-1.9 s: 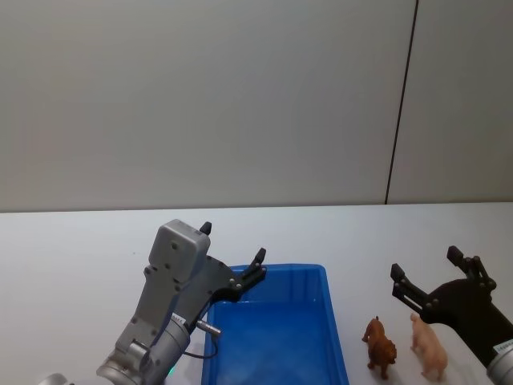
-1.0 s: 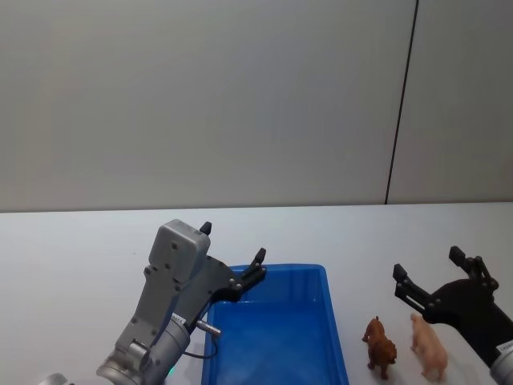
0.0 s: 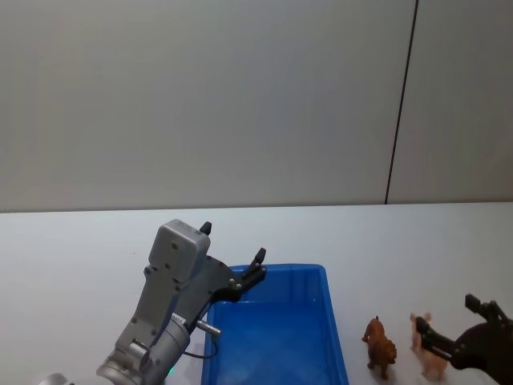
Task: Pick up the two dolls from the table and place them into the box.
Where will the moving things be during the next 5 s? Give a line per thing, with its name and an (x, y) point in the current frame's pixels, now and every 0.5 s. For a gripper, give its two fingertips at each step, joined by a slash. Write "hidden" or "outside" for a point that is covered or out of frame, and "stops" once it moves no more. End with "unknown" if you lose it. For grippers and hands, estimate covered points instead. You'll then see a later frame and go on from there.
pink toy pig: (429, 346) (429, 346) (429, 343) (428, 338) (428, 333) (407, 286) (370, 256) (313, 274) (257, 329) (234, 351) (234, 351)
robot's right gripper: (420, 324)/(466, 302) (413, 351)/(457, 329) (408, 365)/(452, 344) (412, 365)/(444, 351) (422, 349)/(439, 342) (412, 304)/(428, 296) (365, 268)/(381, 258) (314, 279)/(329, 268) (295, 293)/(327, 269) (329, 293)/(369, 267) (355, 315)/(396, 290)

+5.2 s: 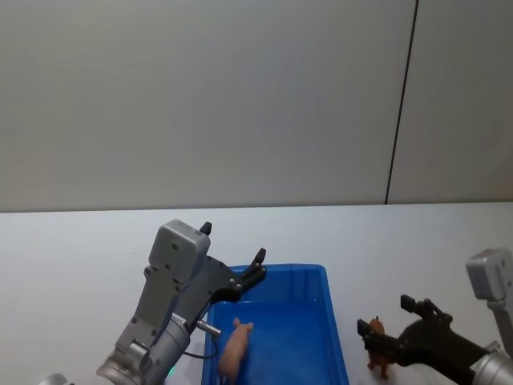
brown toy lion: (380, 346) (380, 346) (380, 346) (379, 338) (373, 302) (342, 268) (307, 290) (278, 344) (267, 365) stops
robot's left gripper: (208, 223)/(260, 249) (208, 223)/(260, 249) (208, 223)/(260, 249) (208, 223)/(260, 249) (208, 223)/(260, 249) (208, 223)/(260, 249) (208, 223)/(260, 249) (208, 223)/(260, 249) (208, 223)/(260, 249) (203, 228)/(255, 253) (160, 258)/(214, 278)
robot's right gripper: (361, 326)/(402, 302) (367, 347)/(408, 324) (368, 355)/(403, 336) (373, 351)/(390, 341) (371, 319)/(389, 308) (337, 276)/(355, 264) (296, 285)/(319, 267) (298, 298)/(337, 267) (347, 304)/(386, 276) (372, 312)/(411, 284) (379, 314)/(418, 287)

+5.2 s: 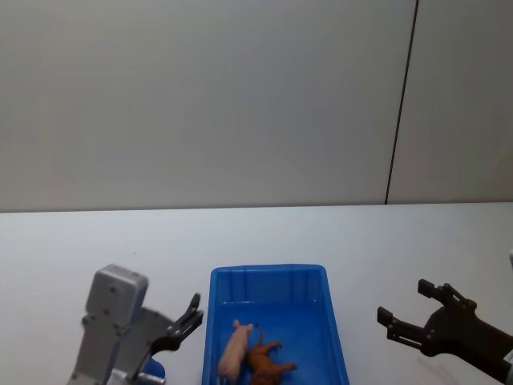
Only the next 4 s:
small blue toy: (147, 374) (147, 374) (147, 374) (147, 374) (146, 372) (154, 340) (181, 298) (225, 324) (252, 318)
robot's left gripper: (137, 279)/(193, 296) (113, 320)/(169, 334) (112, 347)/(166, 359) (119, 356)/(171, 367) (131, 363)/(163, 370) (136, 338)/(161, 344) (173, 285)/(193, 292) (219, 252)/(253, 269) (229, 236)/(279, 264)

